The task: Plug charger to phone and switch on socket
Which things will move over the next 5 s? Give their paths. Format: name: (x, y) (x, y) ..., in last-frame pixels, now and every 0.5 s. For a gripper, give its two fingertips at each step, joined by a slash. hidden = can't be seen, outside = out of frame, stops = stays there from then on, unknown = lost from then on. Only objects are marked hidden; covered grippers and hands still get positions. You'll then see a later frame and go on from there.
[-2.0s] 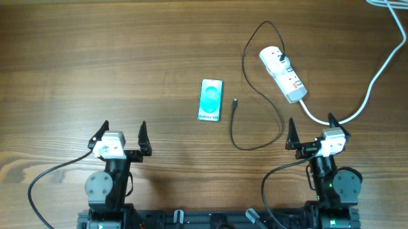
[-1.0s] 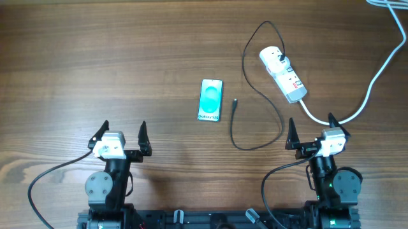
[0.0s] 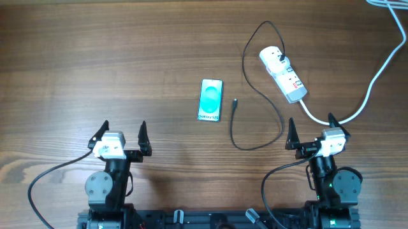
robot's left gripper: (109, 121)/(143, 122) (137, 114)/(168, 133) (118, 99)/(154, 122) (165, 89)/(195, 86) (185, 86)/(218, 86) (191, 94)/(221, 92) (195, 93)/(225, 93) (198, 99)/(226, 100) (197, 97)/(225, 98) (197, 100)/(225, 102) (197, 100)/(225, 103)

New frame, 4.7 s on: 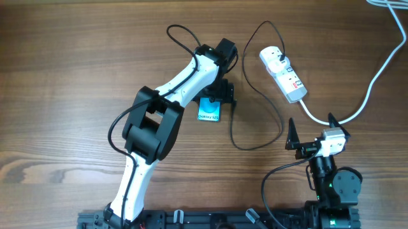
blue-screen Galaxy phone: (210, 100) (210, 100) (210, 100) (210, 100) (210, 100) (210, 100) (209, 100) (204, 99) (206, 84) (210, 63) (204, 56)
robot's left gripper: (197, 100)/(225, 102) (197, 100)/(225, 103) (198, 101)/(224, 103) (200, 102)/(222, 104) (198, 103)/(222, 106) (198, 103)/(222, 105) (201, 102)/(220, 104) (196, 102)/(216, 103) (205, 95)/(222, 87) (208, 73)/(214, 53) (204, 66)/(206, 44)
robot's right gripper: (291, 119)/(328, 114) (291, 119)/(328, 114) (291, 119)/(328, 114) (291, 119)/(328, 114) (291, 119)/(328, 114) (292, 119)/(328, 114) (291, 119)/(328, 114) (291, 119)/(328, 114) (291, 119)/(328, 114) (291, 119)/(328, 114) (287, 133)/(294, 116)

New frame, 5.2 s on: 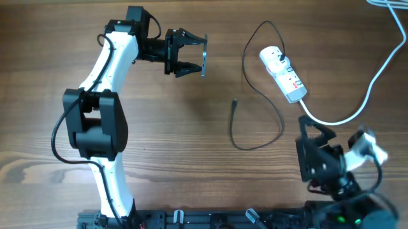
robot's left gripper: (204, 66)/(206, 43) (203, 65)/(204, 42) (203, 65)/(204, 42) (202, 65)/(204, 42) (202, 66)/(204, 43) (202, 67)/(204, 37) (203, 60)/(203, 43) (204, 59)/(205, 45) (204, 59)/(205, 45) (204, 57)/(205, 47) (204, 56)/(204, 47)
robot's right gripper: (299, 138)/(302, 116) (259, 95)/(282, 97) (182, 62)/(217, 59) (197, 54)/(216, 55) (202, 57)/(205, 57) (205, 55)/(206, 55) (203, 56)/(204, 57) (196, 57)/(196, 58) (200, 54)/(200, 55) stops

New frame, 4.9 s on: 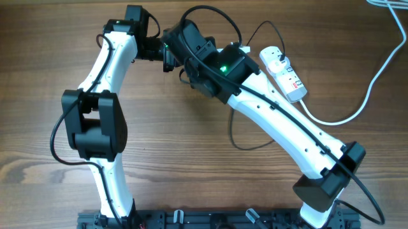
blue-screen Galaxy phone: hidden hidden hidden (190, 54) (144, 71) (136, 73) (136, 73) (136, 71) (136, 71) (136, 71) (157, 39)
black charger cable plug: hidden hidden (235, 104) (235, 104) hidden hidden hidden hidden hidden hidden (219, 93)
robot's left gripper: (204, 56)/(204, 47) (204, 55)/(204, 49) (204, 52)/(204, 51) (201, 51)/(201, 50) (132, 69)/(133, 68) (131, 67)/(132, 67) (132, 67)/(133, 66) (132, 67)/(133, 66) (132, 65)/(133, 64) (132, 65)/(133, 64) (156, 41)/(157, 41)
robot's right gripper: (199, 54)/(199, 55) (198, 53)/(198, 54) (195, 38)/(199, 68) (257, 43)/(295, 60) (234, 102)/(253, 106) (229, 110)/(242, 112) (230, 111)/(241, 113) (232, 112)/(239, 113) (230, 112)/(236, 114) (231, 111)/(234, 111) (224, 103)/(224, 103)

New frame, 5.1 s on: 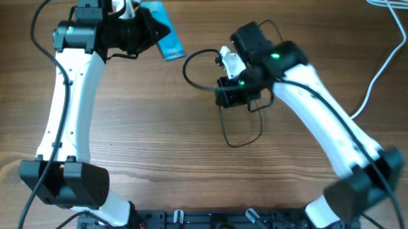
blue-screen Galaxy phone: (163, 31) (187, 31) (189, 32) (189, 33) (189, 33) (189, 34) (190, 36) (189, 37) (187, 37) (190, 54) (196, 77)
black charger cable plug: (219, 93) (198, 87) (195, 78) (195, 75) (195, 75) (194, 76) (193, 77) (193, 79) (191, 78) (192, 91) (195, 109)
robot's left gripper: (168, 32)/(169, 31) (194, 33)/(195, 33) (195, 34)/(196, 34) (195, 35)/(196, 35) (196, 35)/(196, 35) (196, 35)/(196, 35) (197, 37)/(197, 37) (197, 40)/(197, 40) (196, 41)/(197, 41) (194, 42)/(194, 42) (207, 85)/(207, 85)
robot's right gripper: (218, 102)/(218, 102) (199, 99)/(199, 98) (196, 90)/(196, 90) (196, 87)/(197, 86) (196, 87)/(196, 87) (194, 87)/(194, 87) (194, 89)/(194, 88) (194, 90)/(195, 90) (194, 89)/(194, 89) (190, 80)/(200, 76) (256, 74)/(289, 85)

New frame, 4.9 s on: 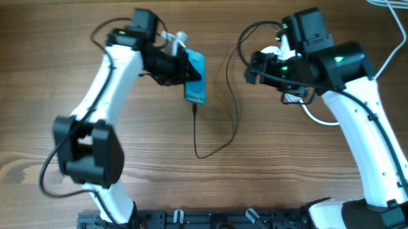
blue-screen Galaxy phone: (195, 76) (200, 83) (205, 90) (210, 92) stops
black charger cable plug: (194, 108) (199, 112) (203, 116) stops
robot's left gripper: (199, 79)/(200, 78) (209, 92)/(210, 92) (205, 93)/(208, 92) (189, 96)/(204, 93) (137, 60)/(169, 53) stops
robot's right gripper: (247, 74)/(281, 83) (257, 75)/(291, 86) (257, 76)/(291, 87) (260, 75)/(295, 84) (309, 49)/(341, 60) (293, 69)/(320, 80) (294, 68)/(318, 82) (292, 68)/(315, 83) (291, 68)/(313, 83) (290, 69)/(312, 84) (295, 74)/(318, 91)

